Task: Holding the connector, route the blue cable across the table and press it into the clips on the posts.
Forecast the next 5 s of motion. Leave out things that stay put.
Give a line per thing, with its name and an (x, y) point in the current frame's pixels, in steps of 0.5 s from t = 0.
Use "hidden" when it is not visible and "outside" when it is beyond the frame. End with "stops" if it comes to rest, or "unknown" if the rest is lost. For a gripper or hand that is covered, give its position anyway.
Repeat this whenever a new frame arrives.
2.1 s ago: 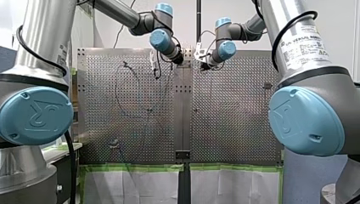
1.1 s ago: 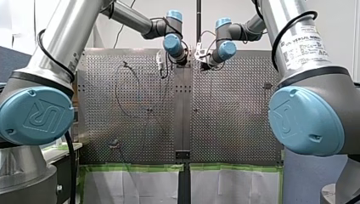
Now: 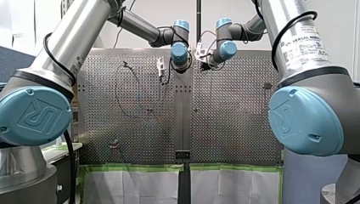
blue cable with connector: (148, 99) (148, 100) (148, 101) (148, 104) (148, 106) (149, 107) (149, 108) stops
robot's left gripper: (183, 68) (181, 72) (183, 81) (181, 94) (182, 108) (183, 108) (186, 113) (187, 111) (184, 112) stops
robot's right gripper: (202, 67) (202, 68) (205, 81) (208, 92) (210, 101) (212, 108) (214, 110) (217, 113) (220, 108) (224, 106) (226, 106)

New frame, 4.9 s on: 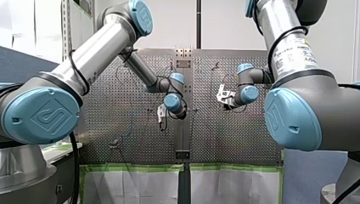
robot's left gripper: (184, 113) (189, 110) (196, 105) (208, 101) (210, 110) (213, 104) (211, 109) (213, 116) (213, 121) (214, 112) (210, 110)

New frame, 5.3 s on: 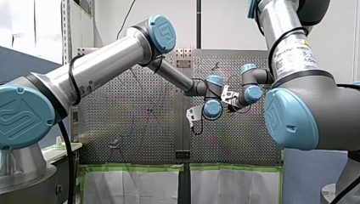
blue cable with connector: (152, 106) (152, 106) (153, 106) (154, 103) (158, 99) (160, 95) (162, 92) stops
robot's left gripper: (209, 110) (210, 114) (208, 113) (208, 101) (213, 89) (217, 80) (215, 76) (208, 69) (207, 67) (206, 74) (208, 77)
robot's right gripper: (229, 108) (230, 108) (229, 108) (229, 101) (232, 85) (233, 68) (232, 63) (231, 62) (231, 65) stops

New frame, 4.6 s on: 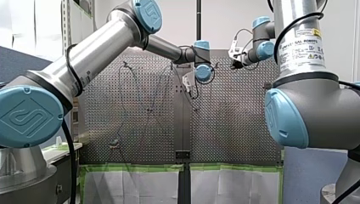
robot's left gripper: (206, 74) (208, 77) (208, 74) (212, 63) (205, 54) (200, 46) (194, 40) (187, 31) (185, 40) (182, 50) (176, 64)

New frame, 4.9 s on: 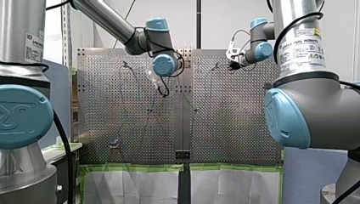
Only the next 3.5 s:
robot's left gripper: (178, 60) (172, 83) (167, 92) (159, 107) (156, 110) stops

